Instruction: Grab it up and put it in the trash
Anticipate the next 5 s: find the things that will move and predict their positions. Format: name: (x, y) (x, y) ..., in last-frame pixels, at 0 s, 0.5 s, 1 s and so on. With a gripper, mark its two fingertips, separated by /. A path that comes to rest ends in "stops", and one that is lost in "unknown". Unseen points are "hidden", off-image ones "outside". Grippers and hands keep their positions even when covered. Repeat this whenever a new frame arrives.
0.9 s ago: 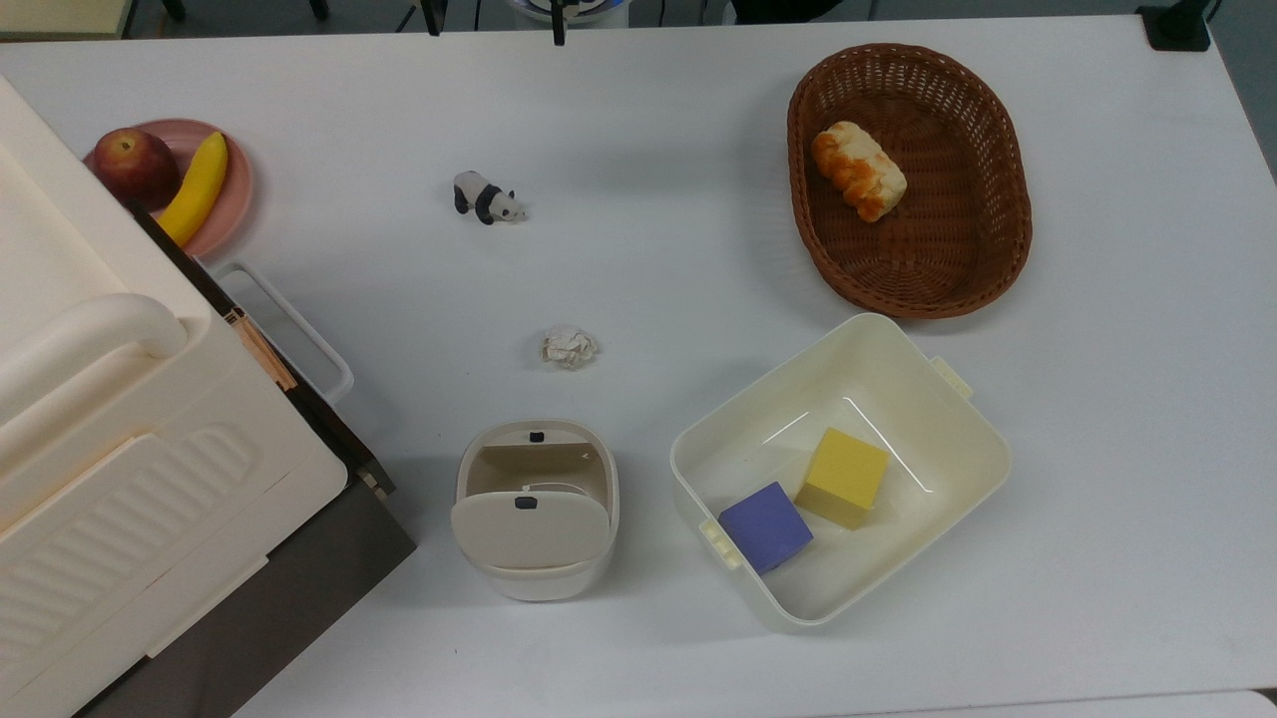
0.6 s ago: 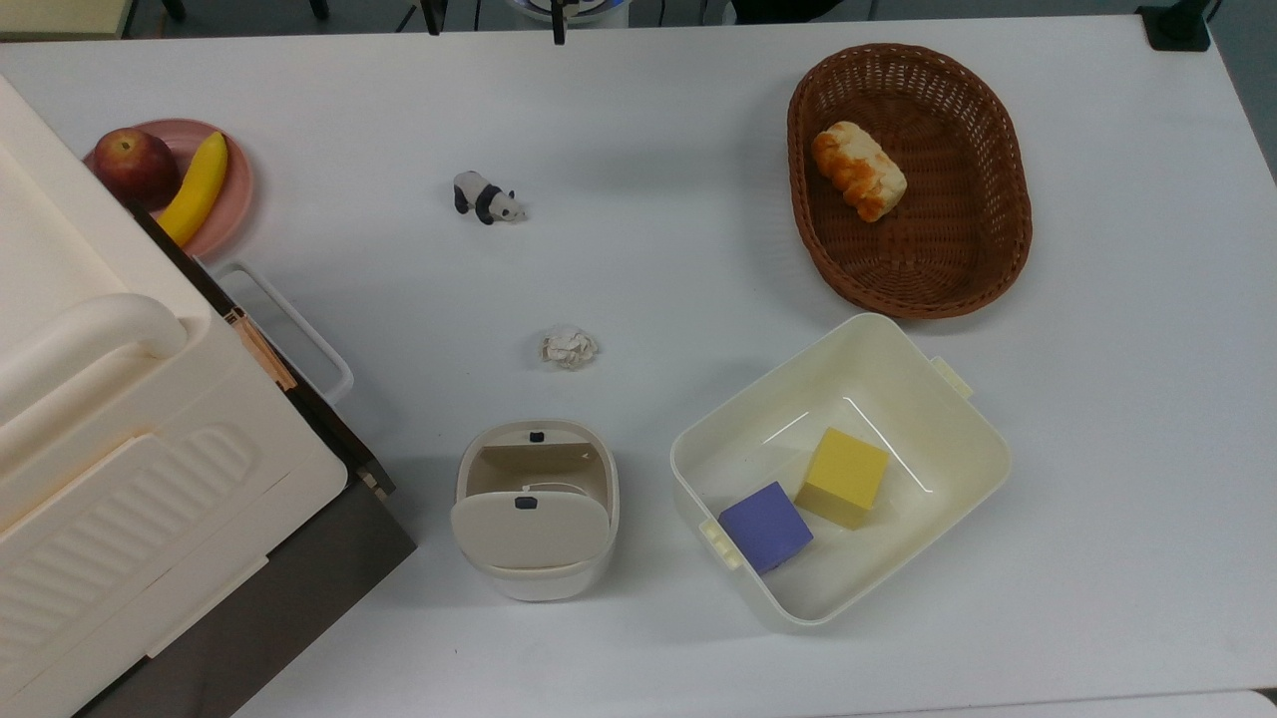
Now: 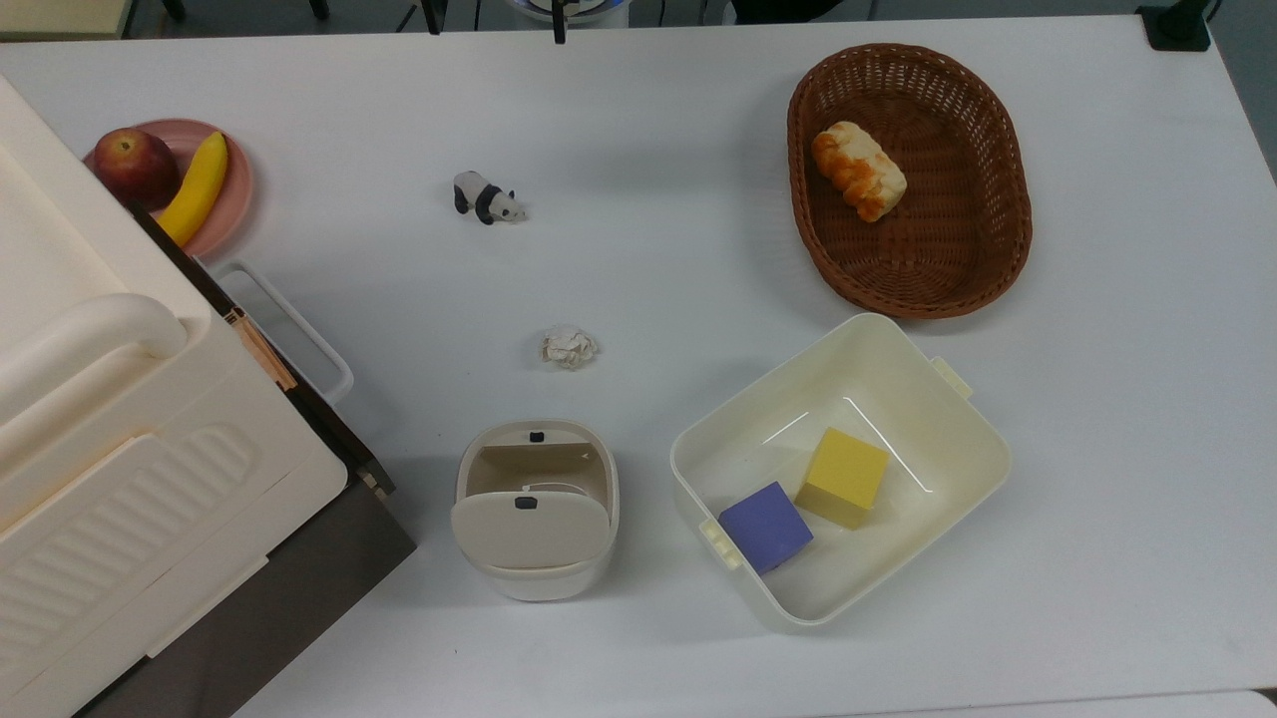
crumpled white paper ball: (569, 349) (569, 349) (569, 349) (569, 349) (569, 349) (569, 349) (560, 349) (557, 354) (556, 352) (550, 364) (519, 427)
gripper: (442, 29)/(555, 37) (447, 52)/(562, 59) (531, 223)/(637, 221) (555, 279)/(650, 288) (527, 309)/(614, 325) (517, 321)/(601, 338) (522, 342)/(593, 356) (551, 362)/(564, 364) (543, 364)/(557, 367) (542, 375)/(553, 377) (506, 437)/(518, 439)

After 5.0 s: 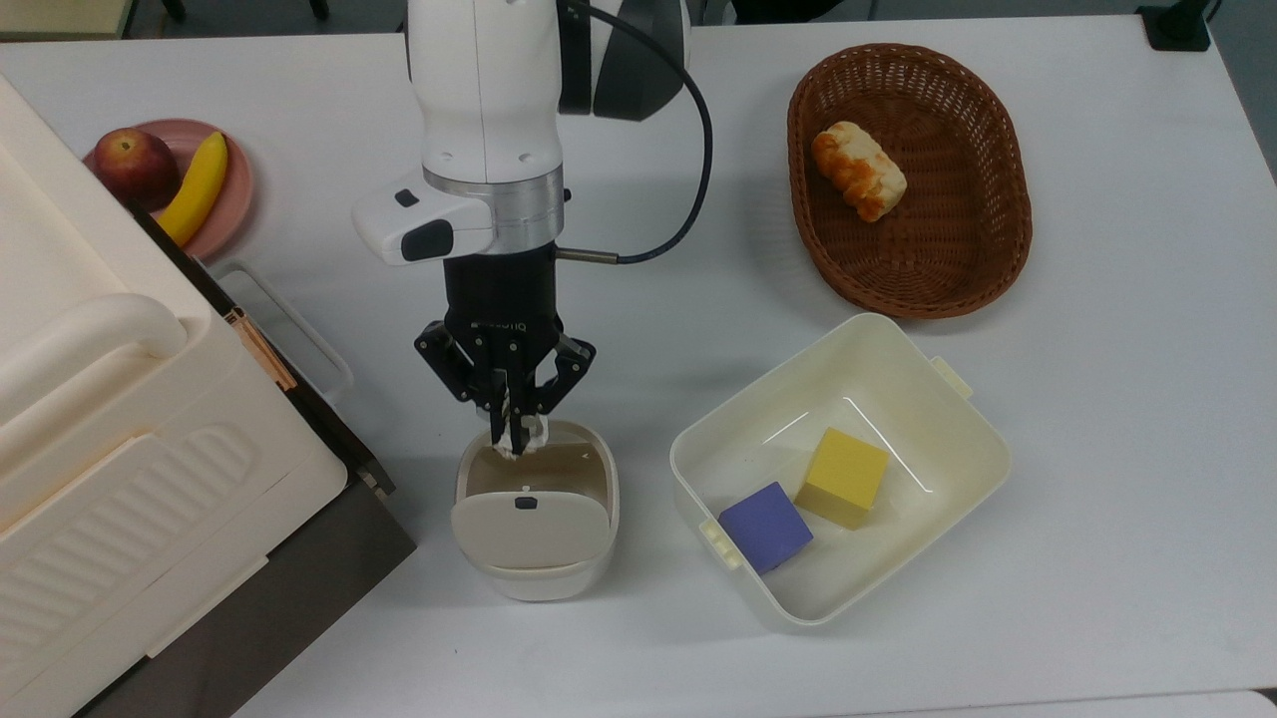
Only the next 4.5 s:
crumpled white paper ball: (517, 433) (519, 467) (532, 480) stops
gripper: (505, 442)/(519, 444) (504, 484)/(525, 487) (474, 477)/(557, 487) (465, 469)/(573, 481) (483, 412)/(592, 425) (456, 245)/(566, 268) (472, 131)/(582, 154) (480, 74)/(593, 84) (483, 66)/(597, 72) (487, 62)/(600, 65)

